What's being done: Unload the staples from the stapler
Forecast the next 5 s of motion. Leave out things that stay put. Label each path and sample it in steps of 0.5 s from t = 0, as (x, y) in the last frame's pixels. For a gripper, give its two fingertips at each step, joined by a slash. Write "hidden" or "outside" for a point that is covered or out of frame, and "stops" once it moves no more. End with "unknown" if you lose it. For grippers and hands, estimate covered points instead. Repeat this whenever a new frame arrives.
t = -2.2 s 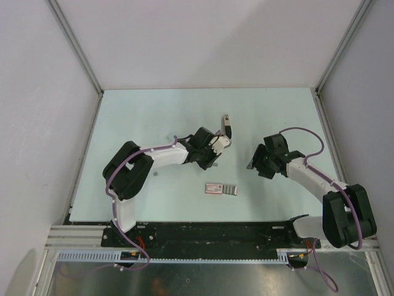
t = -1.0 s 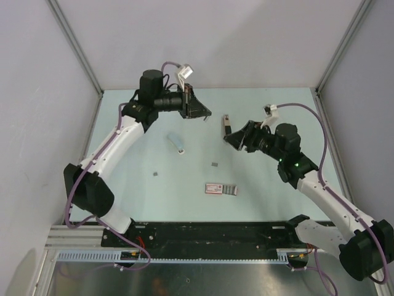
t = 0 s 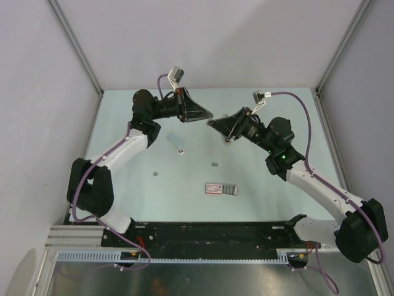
robot's left gripper: (213, 115)/(213, 114) (212, 116)/(212, 116) (212, 116)/(212, 115) (211, 116)/(210, 114) (205, 136)/(211, 141) (203, 161)/(208, 167) (213, 174)/(216, 181) (217, 174)/(220, 181) (220, 174)/(223, 181) (217, 178)/(219, 185) (206, 163)/(211, 172)
robot's right gripper: (209, 122)/(213, 121) (207, 120)/(209, 120) (205, 121)/(206, 121) (208, 124)/(208, 124) (221, 161)/(223, 162) (233, 185)/(236, 185) (241, 197)/(244, 197) (246, 196)/(249, 196) (245, 196)/(248, 197) (244, 195)/(247, 196) (236, 196)/(239, 197)

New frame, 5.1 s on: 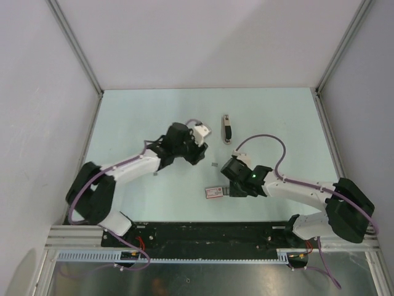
robot's right gripper: (232, 193)/(234, 193) (227, 192)/(229, 192) (225, 192)/(228, 192) (224, 193)/(229, 192) (222, 191)/(228, 190) (225, 184)/(225, 184) (227, 189)/(227, 189) (226, 191)/(226, 191) (224, 191)/(224, 191) (222, 190)/(222, 190) (231, 166)/(238, 167)

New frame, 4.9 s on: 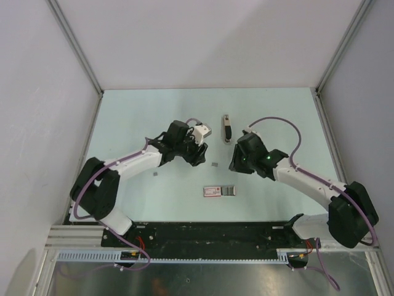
small grey staple strip: (214, 164) (214, 164) hidden hidden hidden hidden hidden (218, 121) (220, 114) (220, 118) (220, 118)
robot's left gripper: (199, 153)/(205, 161) (212, 158)/(215, 171) (217, 157)/(217, 170) (217, 159)/(217, 170) (218, 163)/(218, 169) (218, 166)/(218, 167) (218, 160)/(219, 161) (223, 109)/(224, 109) (221, 107)/(221, 107) (223, 113)/(222, 113) (222, 112)/(222, 112)
robot's right gripper: (230, 168)/(236, 169) (243, 161)/(249, 162) (247, 160)/(253, 161) (248, 160)/(253, 161) (248, 160)/(252, 161) (248, 161)/(252, 162) (247, 158)/(251, 159) (236, 139)/(243, 140) (231, 121)/(234, 119) (218, 123)/(220, 121) (217, 122)/(220, 121)

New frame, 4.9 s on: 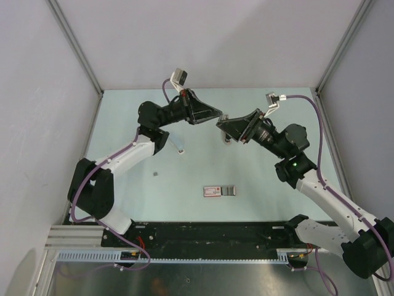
small grey staple strip: (220, 118) (222, 120) (222, 120) hidden hidden hidden hidden hidden hidden hidden (228, 191)
robot's left gripper: (222, 112)/(222, 112) (224, 115)/(223, 115) (223, 116)/(223, 116) (216, 120)/(218, 120) (199, 145)/(207, 148) (193, 152)/(202, 157) stops
robot's right gripper: (217, 122)/(220, 121) (217, 122)/(219, 121) (218, 121)/(219, 121) (223, 146)/(224, 146) (227, 183)/(230, 183) (226, 194)/(228, 194) (228, 195)/(230, 195) (227, 194)/(230, 194) (226, 192)/(229, 192) (226, 192)/(230, 192) (226, 187)/(230, 187)

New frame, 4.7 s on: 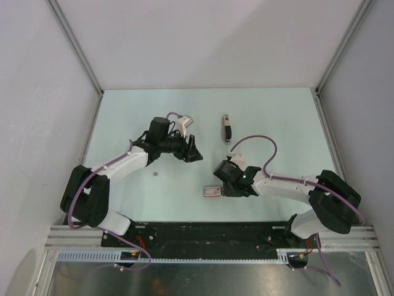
red and white staple box with sliding tray: (220, 191) (220, 191) (220, 191) (220, 191) (219, 191) (217, 191) (216, 191) (213, 191) stops
robot's left gripper: (194, 153)/(202, 157) (195, 153)/(202, 157) (198, 167)/(203, 176) (198, 176)/(201, 187) (199, 181)/(200, 192) (201, 180)/(203, 190) (202, 180)/(203, 191) (202, 181)/(203, 191) (202, 181)/(203, 191) (201, 177)/(203, 190) (183, 140)/(193, 158)
robot's right gripper: (226, 192)/(230, 192) (231, 176)/(234, 177) (243, 187)/(246, 188) (237, 191)/(239, 192) (235, 189)/(236, 190) (233, 189)/(234, 190) (228, 189)/(229, 189) (222, 189)/(223, 189) (218, 189)/(220, 190) (220, 182)/(232, 189) (227, 160)/(243, 165)

